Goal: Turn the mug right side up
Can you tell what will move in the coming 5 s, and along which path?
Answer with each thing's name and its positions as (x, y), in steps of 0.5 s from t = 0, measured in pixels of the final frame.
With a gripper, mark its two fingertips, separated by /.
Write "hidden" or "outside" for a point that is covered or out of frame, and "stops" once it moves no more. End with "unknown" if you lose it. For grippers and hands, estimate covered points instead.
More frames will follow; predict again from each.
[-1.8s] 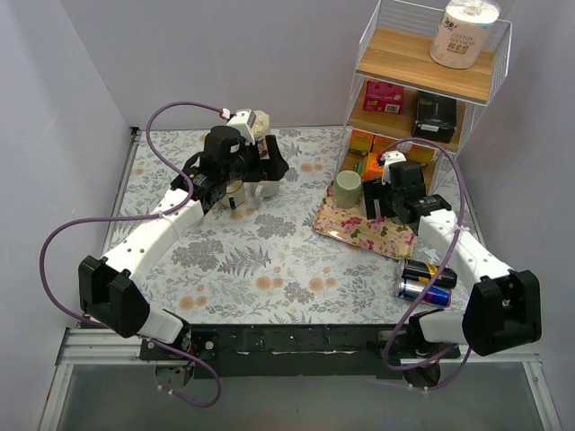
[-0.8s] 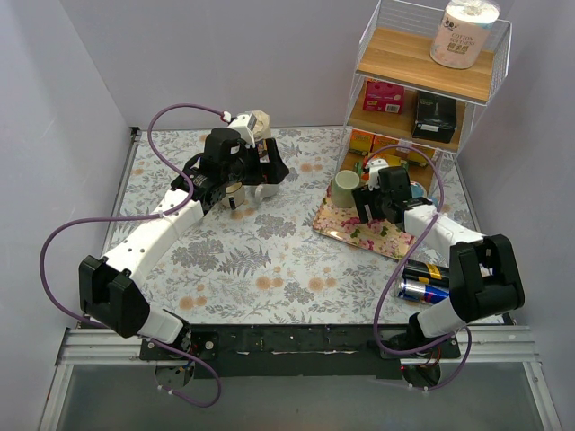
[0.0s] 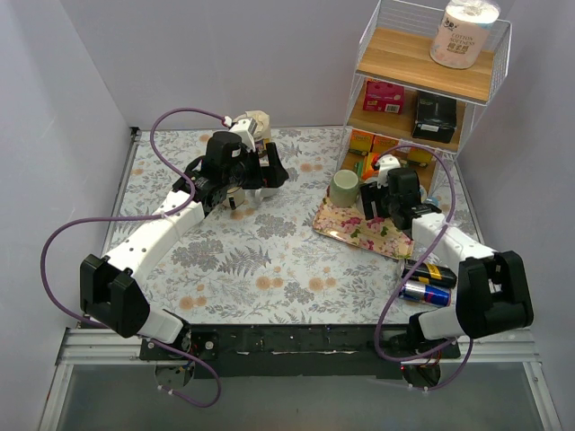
pale blue footed mug: (371, 201) (371, 201) (371, 201) (370, 204) (368, 206) (358, 191) (346, 158) (328, 142) (317, 139) (314, 141) (291, 154)
robot's left gripper: (258, 176)/(288, 175) (259, 176)/(288, 175) (259, 177)/(288, 176) (259, 179)/(288, 178) (262, 181)/(291, 179) (280, 186)/(303, 184) (308, 190)/(314, 189) (315, 167)/(320, 164) (309, 164)/(312, 163) (306, 164)/(307, 163) (289, 173)/(292, 172)
robot's right gripper: (367, 206)/(393, 199) (370, 205)/(384, 200) (374, 205)/(383, 202) (380, 205)/(380, 205) (381, 216)/(381, 216) (370, 203)/(370, 203) (359, 169)/(359, 169) (328, 161)/(328, 161) (316, 159)/(316, 159) (313, 162)/(313, 162) (317, 165)/(327, 175)

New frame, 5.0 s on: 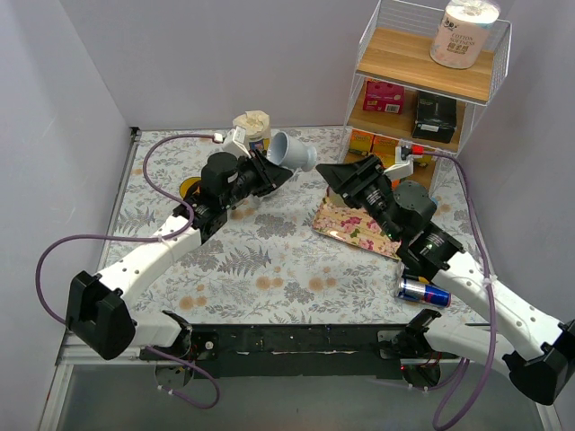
pale blue footed mug: (291, 154) (292, 171) (292, 183) stops
robot's left gripper: (288, 173)/(291, 172) (283, 194)/(287, 194) (288, 197)/(292, 198) (284, 198)/(293, 199) (276, 189)/(307, 189) (259, 171)/(293, 169) (256, 187)/(289, 186) (256, 190)/(289, 188) (258, 193)/(290, 190) (257, 196)/(290, 192) (258, 200)/(290, 196)
robot's right gripper: (319, 165)/(329, 175) (348, 185)/(363, 197) (359, 190)/(375, 203) (361, 195)/(378, 209) (358, 197)/(380, 210) (383, 177)/(413, 177) (426, 204)/(456, 207) (444, 198)/(466, 210) (443, 195)/(459, 209) (433, 194)/(447, 209) (430, 202)/(445, 216)

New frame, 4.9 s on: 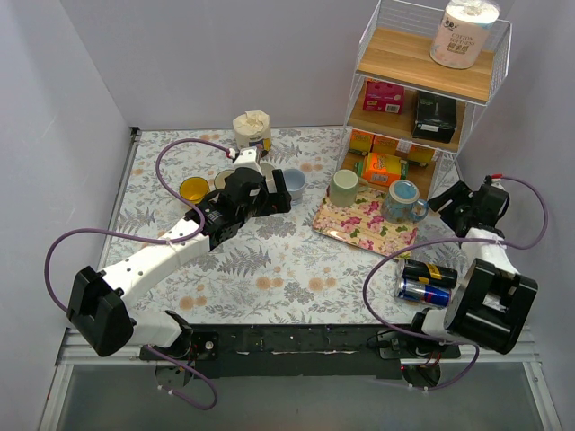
blue patterned mug: (402, 202) (402, 201) (401, 201) (400, 200) (396, 200) (395, 199) (392, 201) (390, 207) (388, 214) (385, 211) (377, 201)
robot's left gripper: (258, 200)/(290, 196) (260, 201)/(292, 198) (261, 201)/(292, 198) (261, 202)/(293, 199) (261, 203)/(293, 200) (261, 202)/(293, 199) (261, 203)/(292, 200) (260, 204)/(292, 201) (260, 204)/(292, 200) (262, 203)/(293, 200) (274, 187)/(306, 184)
robot's right gripper: (431, 201)/(445, 215) (427, 204)/(443, 217) (425, 201)/(438, 214) (431, 186)/(444, 200) (415, 182)/(423, 199) (419, 188)/(424, 206) (414, 195)/(416, 207) (410, 202)/(410, 216) (408, 204)/(408, 210) (405, 195)/(407, 200) (388, 186)/(392, 189)

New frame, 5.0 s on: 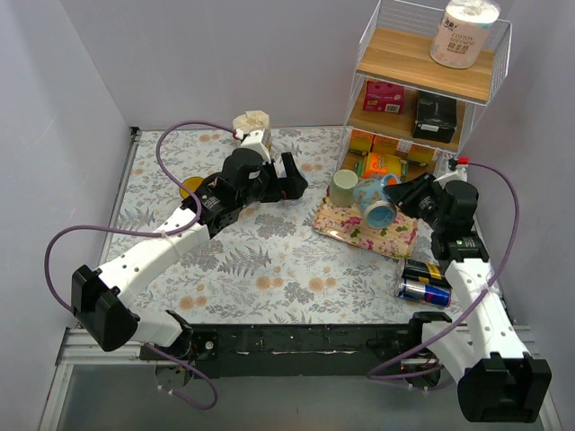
blue patterned mug: (376, 202) (346, 210) (317, 219) (294, 226) hidden (295, 220) (280, 219) (252, 219) (224, 219) (209, 221) (204, 224)
robot's left gripper: (275, 186)/(307, 183) (299, 179)/(328, 176) (288, 192)/(320, 185) (278, 203)/(305, 191) (280, 213)/(293, 206) (283, 218)/(288, 215) (274, 215)/(280, 213) (246, 211)/(252, 209) (211, 216)/(218, 215) (202, 224)/(208, 223) (197, 231)/(203, 229)
robot's right gripper: (386, 186)/(390, 189) (345, 199)/(350, 198) (308, 213)/(313, 211) (290, 217)/(295, 214) (281, 219)/(286, 215) (276, 224)/(281, 220) (266, 233)/(286, 215) (289, 226)/(315, 213) (304, 216)/(329, 209) (309, 214)/(333, 207) (313, 210)/(337, 205)

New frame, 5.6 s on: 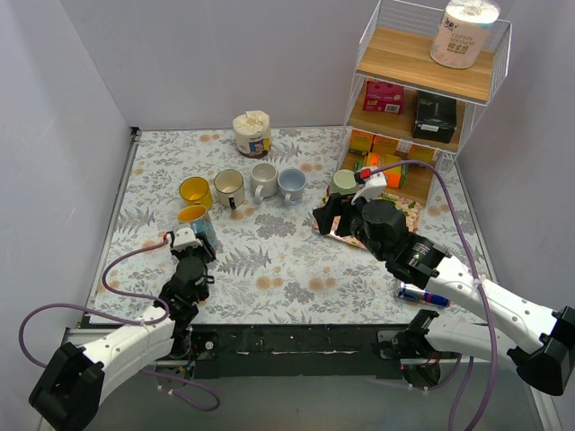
blue patterned mug: (199, 228) (199, 233) (199, 239) (199, 244) stops
light green mug: (344, 189) (344, 189) (344, 189) (344, 189) (344, 189) (344, 189) (344, 189) (340, 189) (333, 189) stops
robot's left gripper: (192, 234)/(202, 231) (184, 232)/(199, 227) (177, 233)/(200, 223) (171, 215)/(198, 202) (191, 192)/(224, 180) (223, 194)/(255, 187) (237, 202)/(267, 195) (237, 205)/(266, 197) (237, 208)/(267, 201) stops
robot's right gripper: (315, 210)/(339, 205) (318, 209)/(343, 205) (318, 208)/(343, 205) (327, 207)/(351, 208) (337, 205)/(362, 208) (358, 188)/(371, 191) (366, 184)/(370, 187) (361, 182)/(365, 185) (346, 179)/(352, 183) (341, 168)/(352, 174) (345, 170)/(350, 174)

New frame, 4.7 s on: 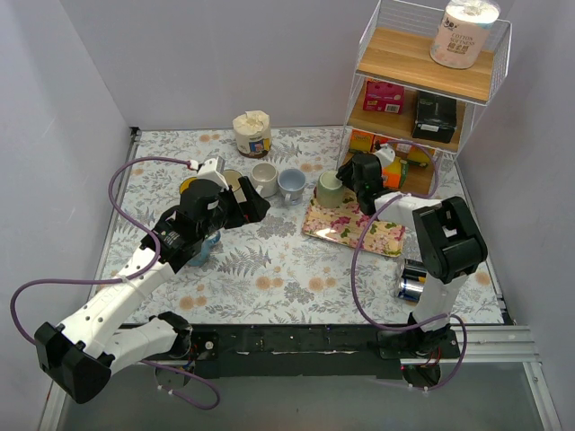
light green mug: (330, 189) (330, 191) (328, 196) (328, 196) (328, 196) (328, 196) (330, 198) (331, 195) (328, 168) (320, 141) (301, 138)
robot's left gripper: (239, 209)/(268, 203) (238, 212)/(268, 206) (238, 213)/(268, 207) (238, 212)/(268, 206) (238, 212)/(268, 208) (238, 212)/(269, 207) (239, 211)/(269, 206) (240, 210)/(270, 205) (246, 204)/(274, 200) (279, 187)/(297, 192) (285, 171)/(299, 176)
robot's right gripper: (342, 168)/(350, 174) (348, 178)/(353, 182) (353, 192)/(364, 198) (342, 197)/(365, 187) (345, 210)/(355, 192) (341, 207)/(347, 197) (345, 200)/(346, 199) (345, 204)/(347, 203) (339, 182)/(341, 181) (316, 158)/(317, 158) (295, 159)/(295, 159)

